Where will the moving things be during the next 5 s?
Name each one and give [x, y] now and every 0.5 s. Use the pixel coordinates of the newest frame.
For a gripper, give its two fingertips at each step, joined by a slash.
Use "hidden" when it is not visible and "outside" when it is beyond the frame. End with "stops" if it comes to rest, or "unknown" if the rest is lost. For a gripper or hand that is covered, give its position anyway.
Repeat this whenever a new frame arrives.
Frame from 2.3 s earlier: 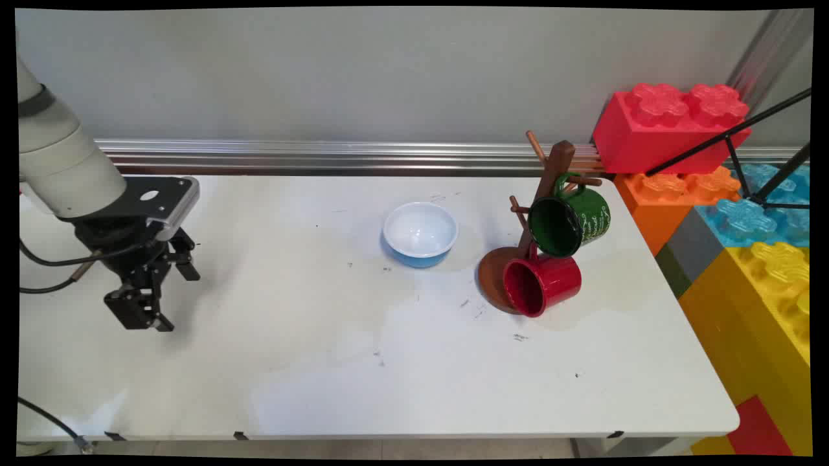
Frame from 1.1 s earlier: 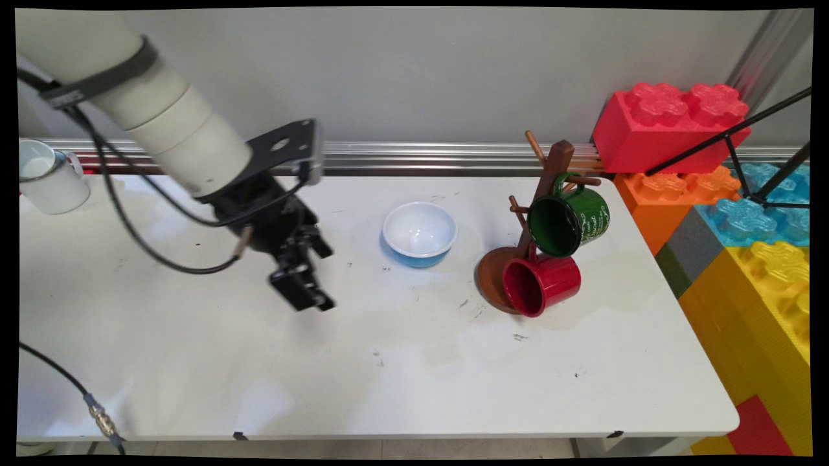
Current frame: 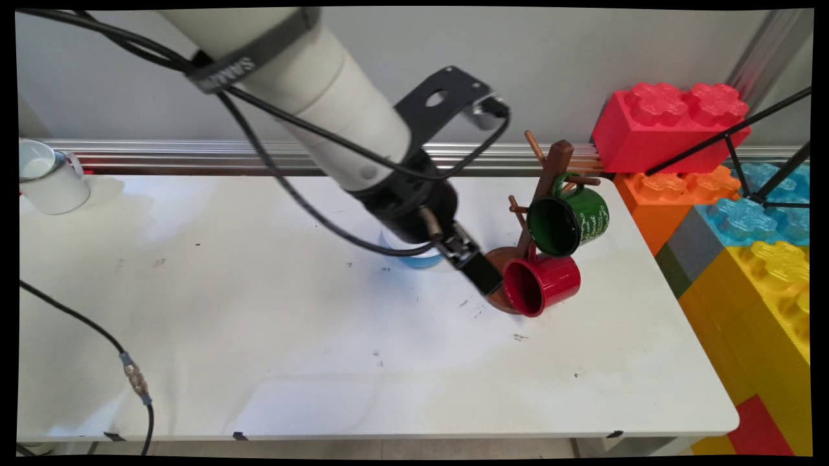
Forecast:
robot gripper: [494, 286]/[461, 238] [538, 279]/[502, 232] [583, 271]/[543, 225] [619, 267]/[575, 221] [626, 264]/[582, 220] [629, 260]/[584, 218] [633, 256]/[588, 215] [633, 251]/[591, 215] [618, 241]/[594, 222] [605, 237]/[593, 226] [608, 233]/[597, 223]

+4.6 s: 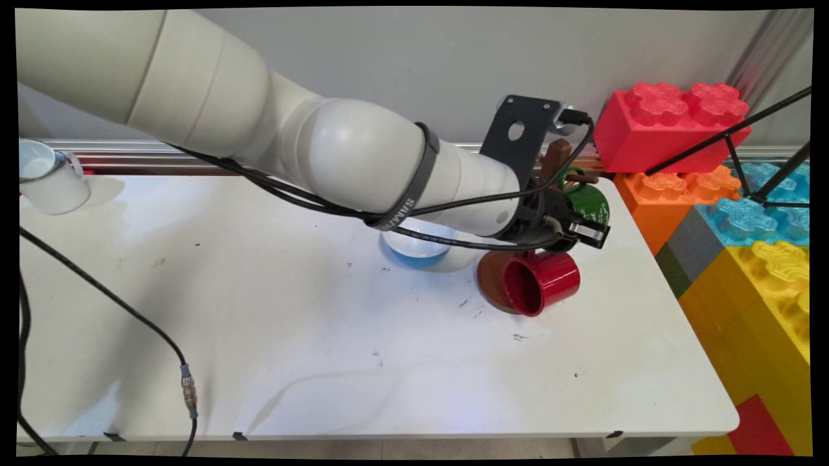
green mug: [570, 215] [578, 211] [590, 221] [596, 237] [576, 245] [534, 242] [489, 241] [453, 244] [425, 254] [396, 273] [374, 293]
robot gripper: [604, 237]/[592, 227] [610, 232]/[598, 222] [622, 241]/[610, 230] [626, 257]/[615, 246] [600, 268]/[589, 257] [550, 268]/[540, 258] [497, 266]/[489, 256] [455, 270]/[450, 260] [418, 280]/[416, 269] [391, 299]/[390, 289] [373, 320]/[372, 309]

